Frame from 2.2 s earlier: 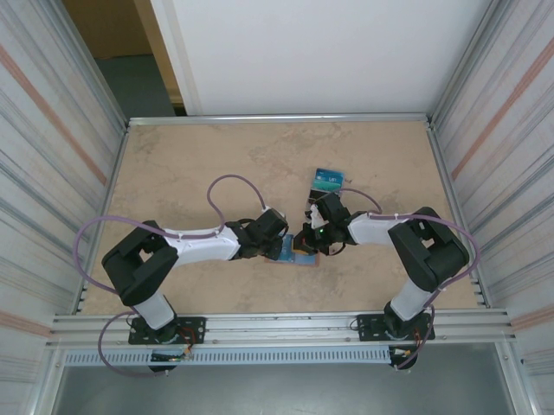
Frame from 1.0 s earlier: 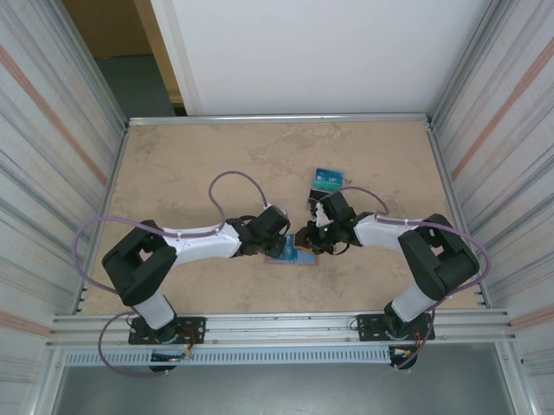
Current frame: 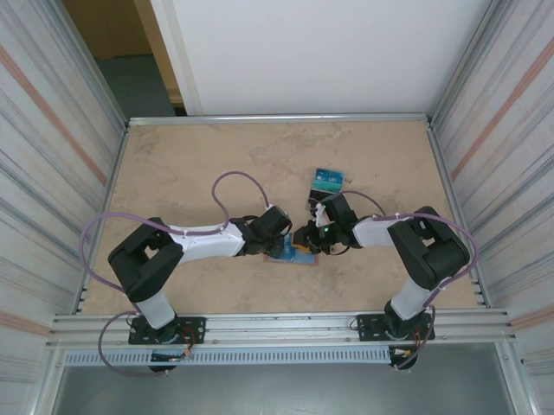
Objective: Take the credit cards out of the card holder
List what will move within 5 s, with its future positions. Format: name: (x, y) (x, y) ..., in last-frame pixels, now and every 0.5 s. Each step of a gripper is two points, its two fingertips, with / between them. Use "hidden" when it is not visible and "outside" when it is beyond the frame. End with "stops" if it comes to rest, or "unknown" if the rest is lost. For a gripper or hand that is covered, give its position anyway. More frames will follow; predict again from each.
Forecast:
blue credit card: (286, 247) (286, 247) (288, 247) (293, 246) (298, 242) (308, 231) (321, 189) (328, 170) (330, 165) (328, 168) (326, 171)
robot's left gripper: (272, 237)/(279, 240) (272, 237)/(278, 239) (273, 237)/(278, 239) (273, 237)/(278, 239) (272, 237)/(278, 239) (265, 232)/(280, 238) (256, 219)/(279, 226) (244, 217)/(274, 224) (237, 216)/(268, 221) (233, 216)/(264, 220) (232, 216)/(262, 218)
robot's right gripper: (290, 242)/(294, 245) (290, 242)/(292, 244) (288, 241)/(289, 241) (292, 240)/(292, 240) (301, 239)/(301, 239) (311, 226)/(311, 226) (321, 186)/(321, 186) (335, 164)/(335, 164) (331, 156)/(331, 156) (329, 163)/(329, 163) (329, 167)/(329, 167)

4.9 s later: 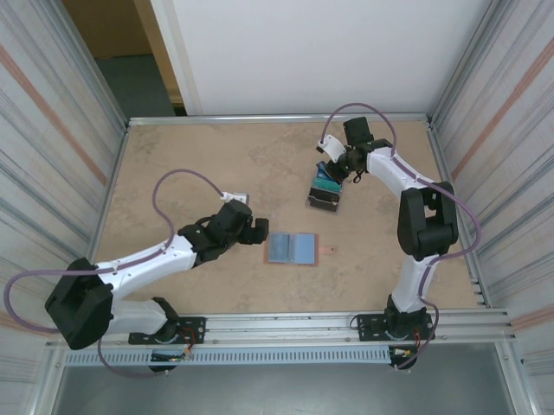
robot's left gripper: (231, 217)/(262, 219) (233, 215)/(264, 217) (233, 215)/(263, 217) (233, 215)/(264, 217) (233, 215)/(263, 216) (232, 214)/(262, 215) (233, 214)/(263, 215) (234, 212)/(264, 214) (234, 210)/(264, 212) (226, 212)/(256, 213) (218, 221)/(247, 222)
robot's right gripper: (329, 167)/(329, 167) (328, 168)/(328, 168) (316, 169)/(316, 169) (321, 167)/(321, 166) (324, 172)/(324, 171) (320, 171)/(320, 171) (319, 173)/(321, 171) (320, 166)/(323, 164) (329, 164)/(332, 161) (315, 180)/(326, 173) (315, 203)/(341, 191)

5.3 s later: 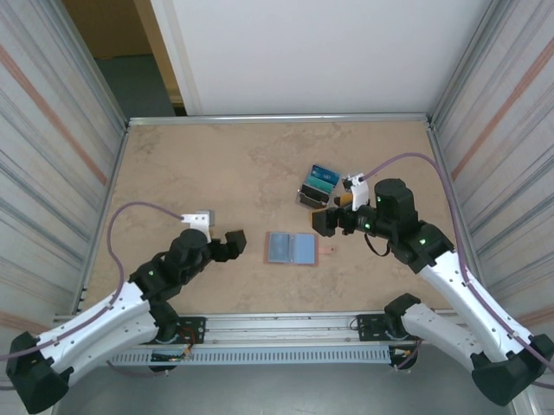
robot's left gripper: (212, 228)/(240, 227) (187, 237)/(212, 232) (183, 242)/(210, 236) (185, 241)/(212, 236) (186, 242)/(213, 236) (186, 242)/(214, 237) (187, 242)/(216, 238) (191, 236)/(221, 234) (200, 230)/(230, 230) (205, 230)/(234, 229) (208, 228)/(238, 228)
robot's right gripper: (310, 210)/(333, 198) (292, 236)/(315, 227) (269, 244)/(289, 236) (269, 250)/(284, 245) (266, 251)/(280, 246) (266, 251)/(279, 247) (268, 250)/(279, 246) (273, 248)/(284, 245) (286, 246)/(297, 244) (270, 251)/(283, 247) (270, 255)/(284, 250)

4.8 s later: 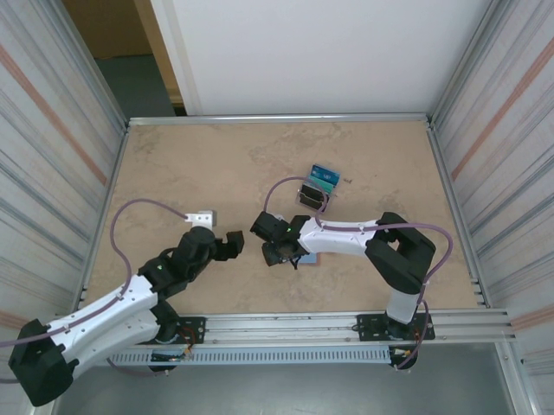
robot's left gripper: (207, 229)/(236, 228) (209, 228)/(239, 227) (216, 220)/(247, 221) (232, 218)/(263, 223) (241, 220)/(271, 227) (252, 224)/(279, 232) (258, 231)/(280, 238) (271, 241)/(283, 246) (268, 245)/(284, 249) (264, 237)/(276, 239) (269, 238)/(279, 240)
robot's right gripper: (269, 255)/(284, 250) (275, 252)/(284, 250) (280, 247)/(288, 245) (294, 244)/(303, 243) (311, 243)/(321, 244) (305, 232)/(331, 236) (300, 230)/(325, 235) (301, 232)/(309, 235) (300, 238)/(303, 239) (293, 241)/(298, 242) (292, 242)/(296, 243)

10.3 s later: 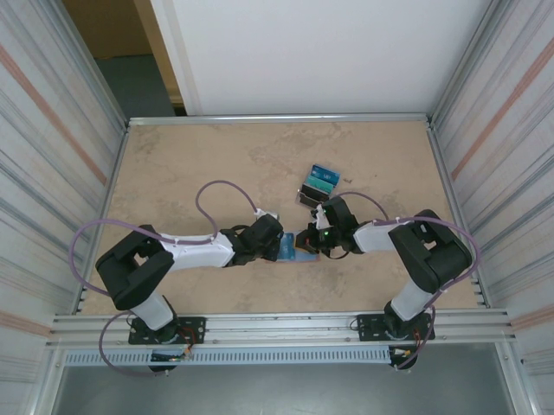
blue credit card: (285, 246) (289, 244) (293, 243) (293, 242) (292, 241) (293, 240) (301, 225) (311, 202) (320, 181) (321, 172) (321, 167)
robot's left gripper: (269, 239)/(276, 240) (270, 231)/(277, 234) (275, 225)/(290, 233) (271, 231)/(286, 238) (272, 231)/(286, 238) (273, 231)/(286, 238) (269, 227)/(282, 233) (271, 229)/(285, 235) (263, 228)/(281, 232) (268, 230)/(283, 235) (272, 236)/(287, 240)
robot's right gripper: (293, 244)/(293, 244) (297, 241)/(297, 241) (301, 240)/(301, 240) (303, 238)/(303, 238) (297, 236)/(299, 237) (296, 239)/(296, 239) (308, 237)/(309, 237) (320, 207)/(320, 207) (322, 175)/(323, 175) (322, 162)/(322, 162) (323, 166)/(323, 165)

